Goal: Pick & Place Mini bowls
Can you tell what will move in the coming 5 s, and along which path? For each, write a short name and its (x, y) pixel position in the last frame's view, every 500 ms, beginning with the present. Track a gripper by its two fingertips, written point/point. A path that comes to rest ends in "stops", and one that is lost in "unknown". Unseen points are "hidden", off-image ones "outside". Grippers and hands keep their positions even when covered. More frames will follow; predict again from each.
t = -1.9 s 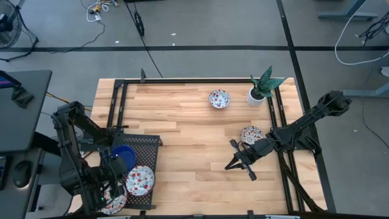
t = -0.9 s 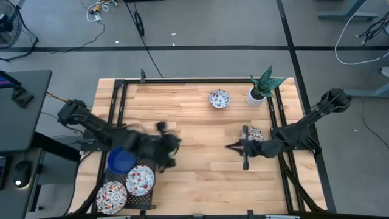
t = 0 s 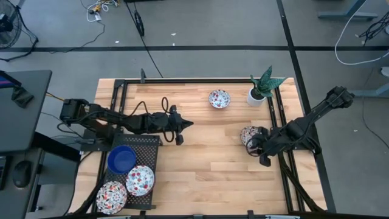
dark bowl with floral interior: (252, 137) (252, 137) (252, 136) (247, 141) (236, 154) (225, 167) (216, 170) (208, 167) (201, 163) (197, 160) (196, 160)
robot's left gripper: (193, 124)/(193, 124) (193, 124)/(193, 124) (193, 124)/(193, 124) (193, 124)/(193, 124) (193, 124)/(193, 124) (195, 135)/(195, 135) (199, 152)/(199, 152) (194, 163)/(191, 172) (192, 165)/(187, 176) (189, 164)/(187, 171) (189, 163)/(186, 169)
robot's right gripper: (251, 153)/(251, 149) (247, 149)/(247, 142) (251, 148)/(251, 142) (252, 148)/(252, 146) (249, 162)/(249, 162) (234, 178)/(234, 177) (225, 179)/(224, 179) (220, 171)/(219, 171) (211, 167)/(210, 166) (209, 164)/(208, 164) (207, 164)/(207, 164)

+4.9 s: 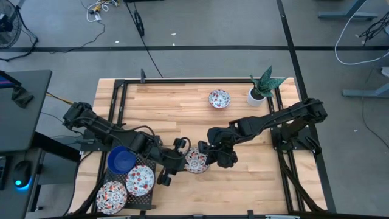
dark bowl with floral interior: (196, 160) (194, 160) (191, 158) (188, 145) (182, 125) (164, 150) (146, 176) (121, 195) (109, 200) (110, 198) (110, 196)
robot's left gripper: (189, 164)/(187, 169) (187, 163)/(185, 168) (185, 170)/(185, 170) (185, 166)/(185, 167) (185, 138)/(185, 139) (166, 165)/(166, 166) (145, 194)/(145, 194) (124, 211)/(124, 212) (109, 216)/(109, 217) (118, 209)/(118, 209) (117, 203)/(117, 204)
robot's right gripper: (207, 164)/(207, 164) (206, 163)/(205, 163) (203, 163)/(200, 162) (212, 174)/(207, 172) (231, 172)/(228, 170) (224, 166)/(223, 166) (221, 165)/(219, 164) (218, 163)/(217, 162) stops

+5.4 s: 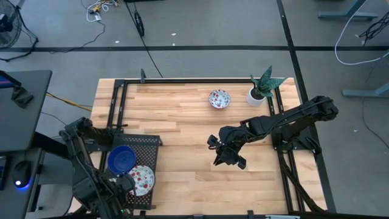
robot's left gripper: (119, 202)/(119, 203) (120, 202)/(120, 202) (118, 202)/(119, 204) (116, 200)/(120, 206) (121, 205)/(122, 206) (120, 208)/(121, 208) (162, 167)/(162, 167) (183, 107)/(183, 107) (218, 101)/(218, 101) (226, 109)/(226, 109) (206, 105)/(206, 105)
robot's right gripper: (216, 165)/(214, 164) (216, 165)/(214, 164) (216, 165)/(214, 164) (216, 165)/(214, 164) (216, 165)/(214, 164) (216, 165)/(214, 164) (216, 146)/(215, 145) (233, 124)/(233, 124) (235, 137)/(235, 137) (230, 133)/(230, 133) (230, 118)/(230, 118)

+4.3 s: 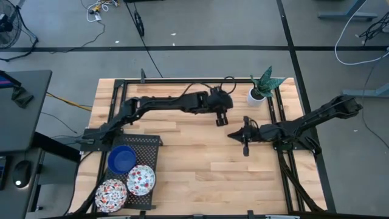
red bowl with floral interior: (219, 99) (219, 99) (219, 99) (219, 99) (219, 99) (219, 99) (219, 98) (219, 98) (221, 113) (218, 129) (213, 137)
robot's left gripper: (228, 106)/(228, 106) (217, 107)/(217, 107) (203, 103)/(203, 104) (204, 105)/(204, 105) (205, 109)/(205, 109) (205, 109)/(205, 110) (205, 110)/(205, 111) (205, 110)/(205, 111) (205, 111)/(206, 116) (207, 127)/(203, 136) (206, 134)/(202, 142)
robot's right gripper: (228, 136)/(228, 136) (230, 124)/(231, 124) (226, 112)/(227, 109) (221, 113)/(220, 106) (221, 109)/(220, 105) (221, 108)/(220, 104) (220, 108)/(220, 106) (220, 108)/(220, 106) (224, 115)/(224, 115) (224, 140)/(224, 140) (222, 139)/(222, 139)

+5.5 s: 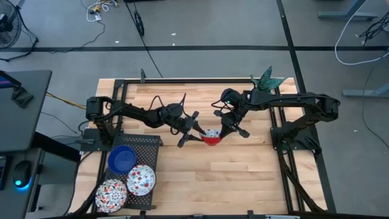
red bowl with floral interior: (211, 137) (210, 139) (211, 133) (212, 124) (205, 125) (185, 131) (160, 151) (150, 168) (145, 177) (143, 178) (142, 179)
robot's left gripper: (206, 135)/(203, 141) (203, 142)/(202, 144) (205, 142)/(204, 142) (212, 133)/(212, 133) (204, 137)/(204, 138) (187, 145)/(187, 146) (163, 165)/(163, 166) (153, 180)/(153, 181) (148, 190)/(149, 191) (148, 192)/(148, 193) (145, 192)/(145, 193)
robot's right gripper: (221, 139)/(220, 139) (218, 138)/(217, 137) (209, 130)/(206, 126) (221, 99)/(221, 98) (231, 119)/(231, 119) (229, 130)/(229, 129) stops

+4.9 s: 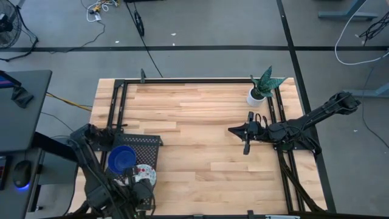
robot's left gripper: (145, 192)/(145, 193) (144, 191)/(144, 192) (143, 190)/(143, 194) (140, 187)/(142, 200) (139, 181)/(141, 192) (180, 152)/(180, 155) (204, 118)/(204, 120) (159, 117)/(159, 118) (145, 120)/(145, 120) (151, 123)/(151, 123) (153, 126)/(153, 126)

